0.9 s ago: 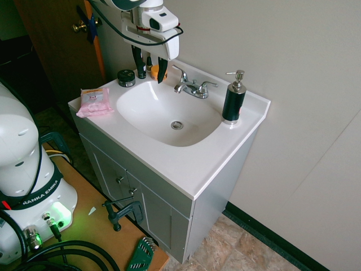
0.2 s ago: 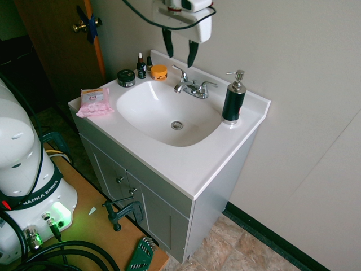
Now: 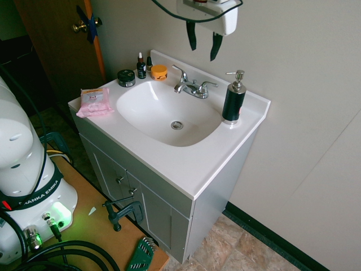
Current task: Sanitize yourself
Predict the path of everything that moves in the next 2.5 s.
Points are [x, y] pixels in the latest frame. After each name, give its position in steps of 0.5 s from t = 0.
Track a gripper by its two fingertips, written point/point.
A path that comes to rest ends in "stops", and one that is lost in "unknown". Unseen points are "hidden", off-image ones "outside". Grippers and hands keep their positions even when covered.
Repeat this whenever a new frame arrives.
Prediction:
gripper: [211, 59]/[194, 49] [242, 55]/[224, 45] [247, 61]/[238, 55] [244, 64]/[241, 62] [243, 69]/[243, 69] [242, 73]/[242, 73]

